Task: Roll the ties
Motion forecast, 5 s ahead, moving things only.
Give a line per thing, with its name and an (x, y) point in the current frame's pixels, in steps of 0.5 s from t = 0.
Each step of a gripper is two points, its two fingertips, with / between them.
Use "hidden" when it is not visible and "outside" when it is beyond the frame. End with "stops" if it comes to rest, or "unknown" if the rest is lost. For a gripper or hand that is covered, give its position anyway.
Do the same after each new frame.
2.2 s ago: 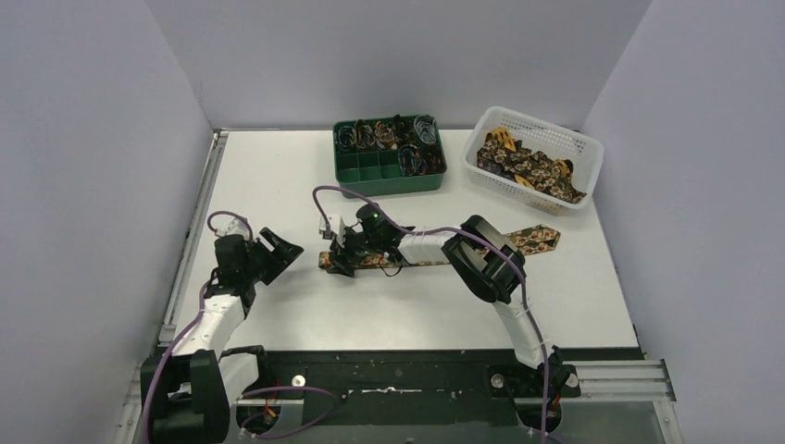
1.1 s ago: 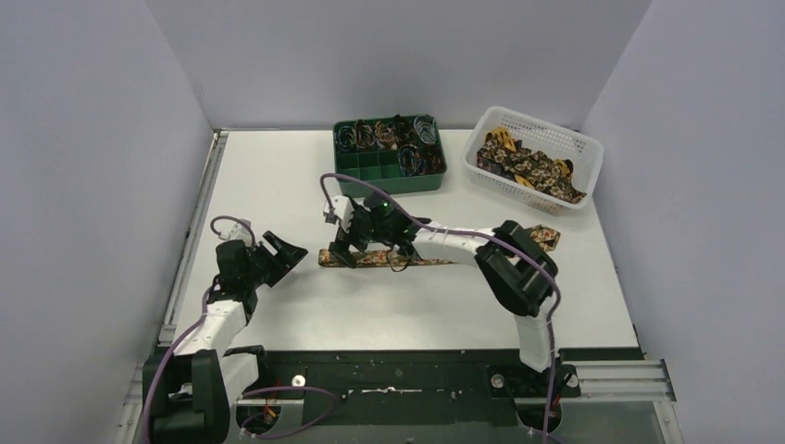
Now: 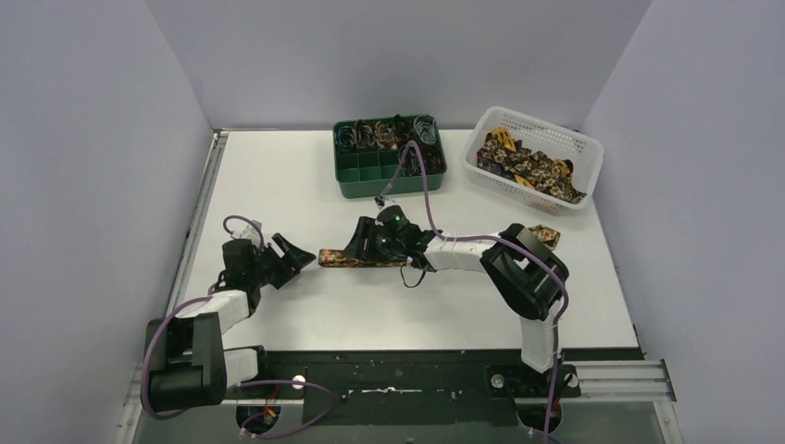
robot's left gripper: (299, 268)/(313, 255) (300, 267)/(314, 255) (303, 267)/(316, 256) (310, 266)/(323, 256) (321, 261)/(332, 253) (325, 257)/(337, 251) (328, 254)/(335, 252) (319, 256)/(334, 251) (297, 258)/(313, 249) (304, 262)/(319, 253) (313, 263)/(327, 255)
robot's right gripper: (343, 253)/(358, 256) (343, 255)/(352, 257) (345, 255)/(348, 255) (353, 252)/(355, 252) (356, 255)/(359, 255) (357, 255)/(361, 256) (356, 255)/(369, 255) (345, 241)/(349, 240) (346, 259)/(350, 258) (342, 256)/(351, 253) (350, 249)/(362, 245)

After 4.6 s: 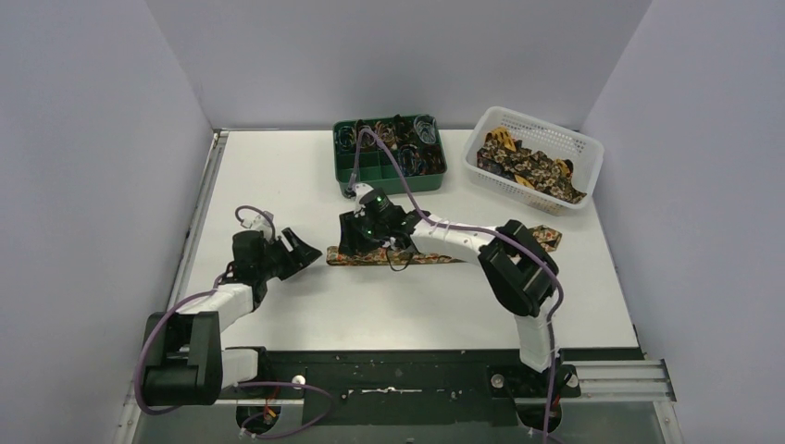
patterned brown tie: (445, 255) (445, 255) (445, 255) (445, 255) (445, 255) (445, 255) (444, 255) (437, 253) (430, 253) stops
robot's left gripper: (304, 261)/(319, 252) (315, 262)/(330, 254) (319, 258)/(333, 252) (324, 258)/(336, 253) (326, 256)/(338, 251) (330, 255)/(340, 252) (332, 257)/(335, 256) (321, 250)/(323, 250) (321, 246)/(324, 246) (323, 254)/(326, 254) (317, 250)/(320, 251)
robot's right gripper: (340, 251)/(352, 246) (351, 250)/(362, 247) (354, 258)/(361, 256) (356, 258)/(363, 257) (356, 258)/(363, 257) (357, 258)/(363, 256) (354, 258)/(362, 256) (355, 243)/(367, 241) (367, 240)/(379, 238) stops

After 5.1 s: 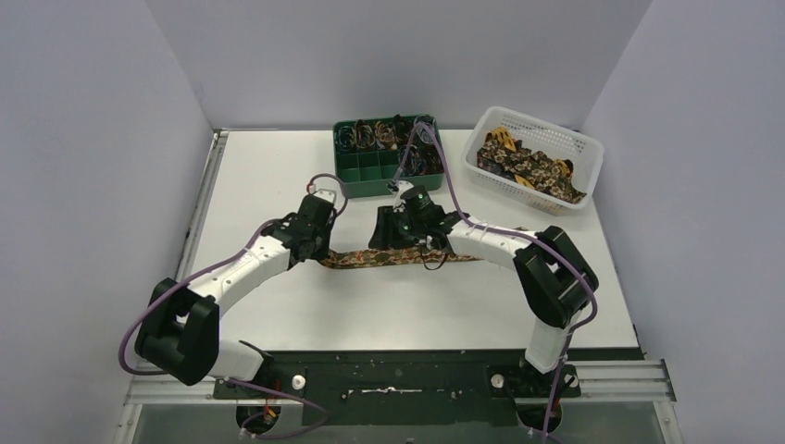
robot's left gripper: (317, 250)/(320, 250) (328, 245)/(330, 246) (331, 243)/(334, 245) (342, 245)/(344, 247) (354, 249)/(361, 253) (362, 243)/(380, 250) (304, 240)/(328, 234) (289, 258)/(309, 246) (290, 256)/(309, 244) (291, 258)/(310, 246) (291, 262)/(310, 250)
robot's right gripper: (370, 245)/(383, 243) (403, 226)/(417, 228) (408, 227)/(422, 229) (413, 228)/(427, 231) (415, 230)/(434, 233) (416, 227)/(440, 231) (378, 242)/(400, 220) (348, 264)/(353, 230) (342, 269)/(342, 239) (341, 265)/(340, 252) (335, 276)/(334, 245)

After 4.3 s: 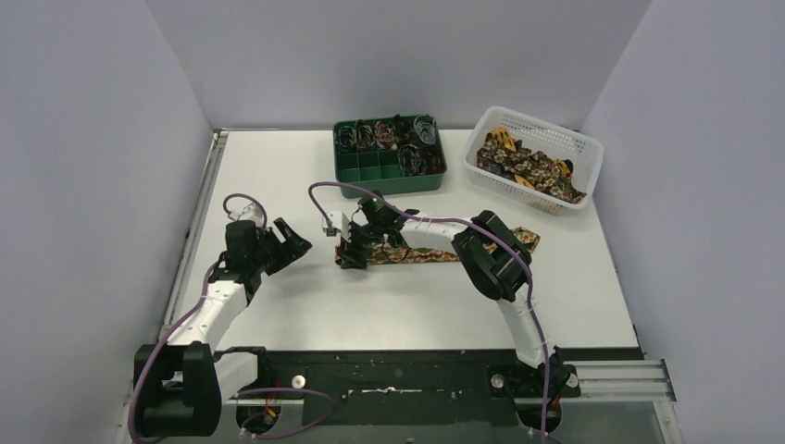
robot's left gripper: (290, 256)/(309, 244) (292, 263)/(311, 251) (289, 261)/(309, 248) (287, 256)/(306, 243) (300, 256)/(316, 245) (313, 261)/(329, 252) (317, 260)/(333, 251) (321, 259)/(336, 252) (330, 261)/(344, 255) (322, 245)/(339, 240) (325, 257)/(342, 252)
robot's right gripper: (342, 266)/(342, 248) (336, 271)/(336, 251) (340, 272)/(343, 237) (343, 235)/(367, 208) (357, 237)/(384, 235) (353, 248)/(374, 249) (353, 252)/(369, 251) (361, 259)/(372, 258) (359, 257)/(372, 256) (355, 252)/(372, 251) (363, 251)/(374, 251)

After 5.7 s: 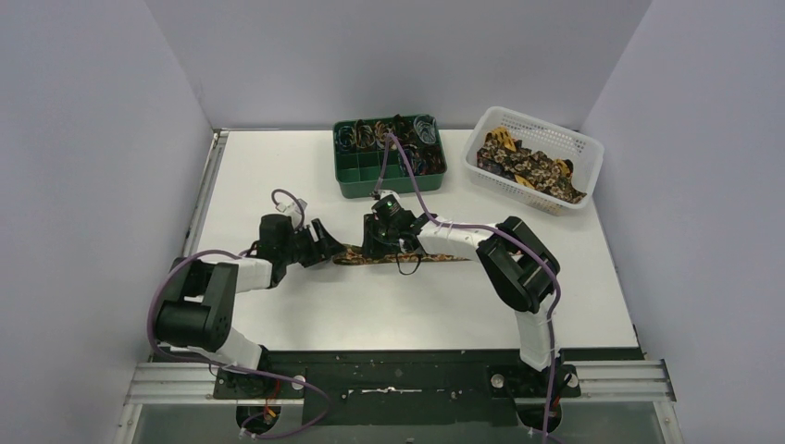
robot's left gripper: (331, 254)/(345, 248) (335, 253)/(347, 249) (341, 251)/(353, 248) (340, 254)/(347, 252) (333, 244)/(341, 244) (332, 239)/(342, 241) (341, 236)/(350, 238) (357, 240)/(367, 244) (367, 236)/(391, 244) (327, 231)/(358, 229) (298, 254)/(324, 243)
robot's right gripper: (364, 251)/(375, 250) (365, 250)/(376, 249) (365, 249)/(376, 249) (359, 250)/(377, 249) (381, 223)/(402, 222) (399, 232)/(421, 232) (434, 214)/(456, 219) (443, 217)/(465, 223) (439, 220)/(463, 225) (416, 226)/(439, 231) (374, 236)/(394, 237)

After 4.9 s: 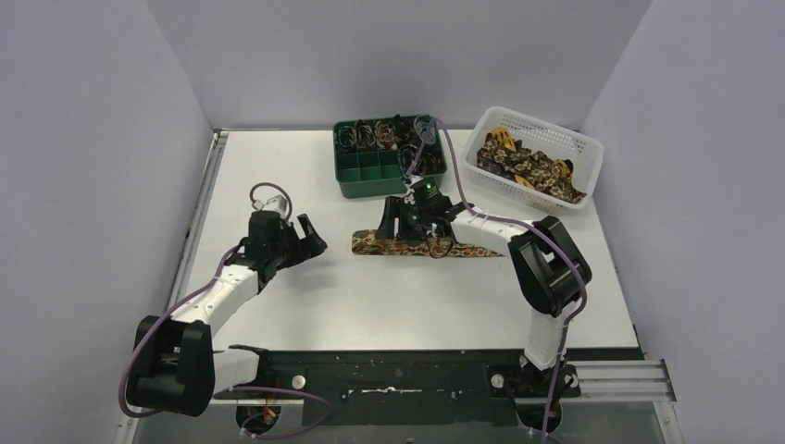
patterned brown tie: (438, 247) (436, 246) (427, 247) (413, 251) (412, 252) (411, 253) (411, 253) (409, 256) stops
robot's left gripper: (299, 254)/(325, 244) (298, 255)/(323, 244) (299, 259)/(323, 248) (284, 255)/(308, 242) (279, 258)/(303, 243) (277, 254)/(300, 239) (278, 257)/(301, 242) stops
robot's right gripper: (376, 236)/(397, 237) (372, 243)/(382, 243) (363, 244)/(372, 244) (342, 258)/(353, 257) (337, 250)/(359, 241) (346, 271)/(348, 239) (339, 271)/(334, 246) (336, 275)/(334, 259) (327, 288)/(327, 259) (329, 249)/(338, 214) (380, 215)/(407, 216)

